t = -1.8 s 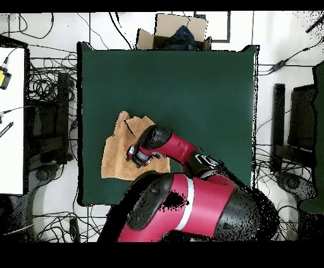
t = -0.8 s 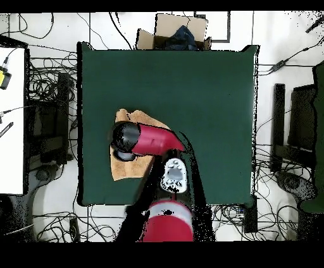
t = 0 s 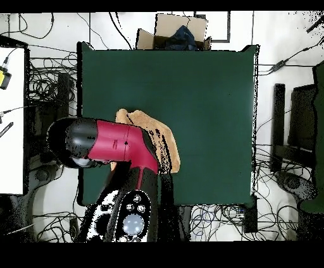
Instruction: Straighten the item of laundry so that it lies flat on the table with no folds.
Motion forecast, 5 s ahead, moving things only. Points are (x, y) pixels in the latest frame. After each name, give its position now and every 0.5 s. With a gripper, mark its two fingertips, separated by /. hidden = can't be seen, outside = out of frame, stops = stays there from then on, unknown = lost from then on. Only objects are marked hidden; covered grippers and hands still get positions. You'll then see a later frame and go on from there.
gripper: (99, 146)/(110, 152) (110, 117)/(120, 124) (121, 94)/(128, 104) (122, 92)/(123, 103) (120, 95)/(120, 107) (124, 99)/(124, 110) (127, 103)/(125, 113) (128, 102)/(127, 111) (129, 104)/(128, 113) stops

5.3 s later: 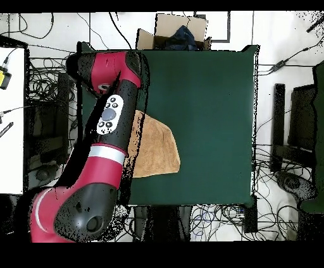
orange towel: (143, 147) (143, 147) (143, 147) (143, 147) (143, 147) (143, 147) (143, 147) (143, 147) (142, 147) (139, 145) (137, 144)
gripper: (129, 104)/(128, 113) (131, 106)/(130, 116) (135, 114)/(133, 123) (138, 109)/(136, 118) (134, 107)/(133, 116) (132, 109)/(131, 118) (129, 114)/(128, 120) (127, 117)/(127, 117) (124, 118)/(124, 118) (114, 122)/(114, 122) (107, 125)/(107, 125)

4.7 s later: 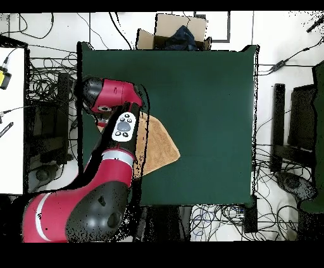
gripper: (110, 124)/(110, 124) (108, 125)/(108, 125) (111, 120)/(111, 129) (117, 118)/(117, 127) (124, 103)/(125, 112) (134, 96)/(134, 105) (141, 96)/(141, 105) (142, 99)/(143, 108) (138, 103)/(139, 106) (130, 106)/(130, 106) (123, 111)/(123, 111)

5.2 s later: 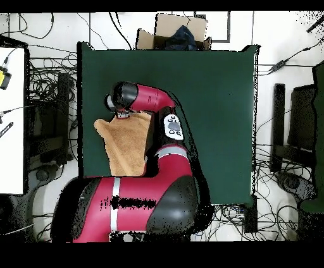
gripper: (121, 113)/(121, 113) (116, 119)/(116, 119) (112, 121)/(112, 121) (109, 123)/(109, 123) (117, 121)/(117, 121) (121, 118)/(121, 118) (120, 109)/(120, 109) (120, 104)/(120, 104) (121, 100)/(121, 100) (130, 99)/(130, 99) (136, 101)/(136, 101)

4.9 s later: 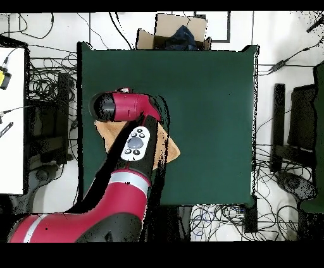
orange towel: (137, 143) (137, 143) (137, 143) (137, 143) (135, 142) (135, 142) (135, 141) (139, 135) (150, 120) (157, 114) (158, 113)
gripper: (135, 100)/(135, 100) (142, 109)/(142, 109) (148, 116)/(148, 116) (141, 121)/(141, 121) (137, 121)/(137, 121) (138, 121)/(138, 121) (138, 119)/(138, 119) (146, 107)/(146, 107) (158, 90)/(158, 90) (174, 90)/(174, 90) (173, 115)/(173, 115)

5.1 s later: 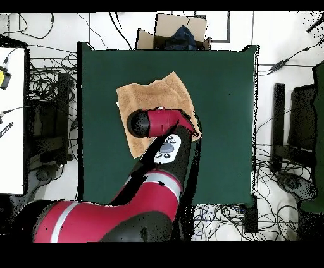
gripper: (170, 120)/(170, 120) (152, 127)/(152, 127) (145, 128)/(145, 128) (146, 126)/(146, 126) (146, 126)/(146, 126) (145, 126)/(145, 126) (145, 126)/(145, 126) (143, 126)/(143, 126) (141, 127)/(141, 127) stops

